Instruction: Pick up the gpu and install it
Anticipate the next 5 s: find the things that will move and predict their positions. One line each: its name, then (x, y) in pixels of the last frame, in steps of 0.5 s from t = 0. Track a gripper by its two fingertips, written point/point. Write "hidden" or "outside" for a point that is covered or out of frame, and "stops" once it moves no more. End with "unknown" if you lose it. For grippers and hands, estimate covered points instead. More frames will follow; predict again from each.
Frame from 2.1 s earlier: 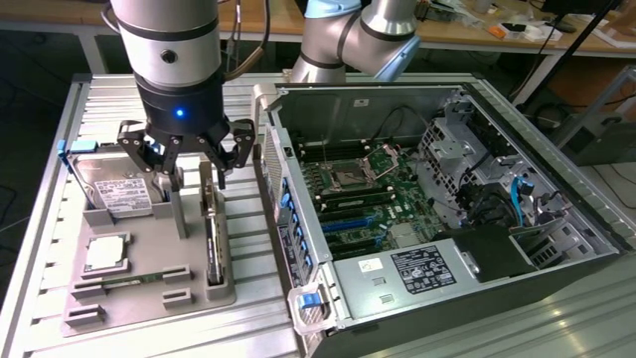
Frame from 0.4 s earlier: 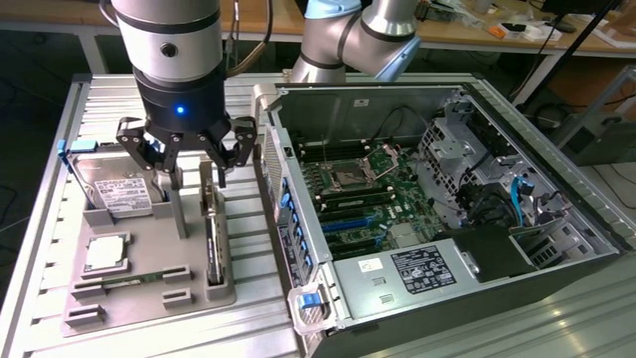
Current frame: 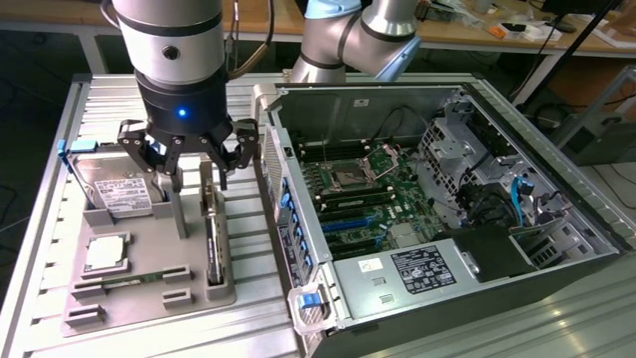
gripper: (221, 183)/(180, 186) (222, 187)/(181, 190) (223, 192)/(181, 195) (225, 198)/(183, 201) (227, 203)/(187, 206) (229, 207)/(188, 210) (229, 211)/(189, 214) stops

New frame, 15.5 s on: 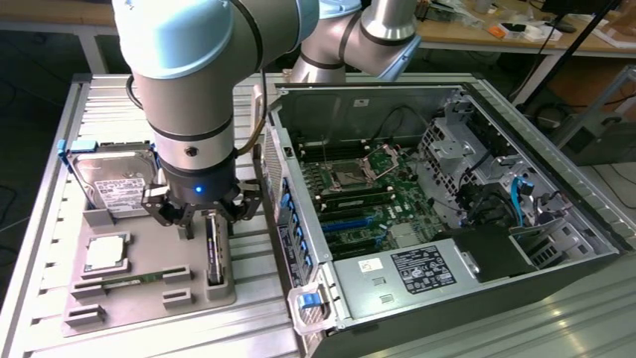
gripper: (229, 230)/(193, 233) (226, 230)/(196, 233) (224, 231)/(198, 233) (224, 231)/(198, 233) (224, 232)/(199, 235) (225, 235)/(199, 237) (225, 235)/(199, 237) (225, 235)/(199, 237) (219, 235)/(204, 237) stops

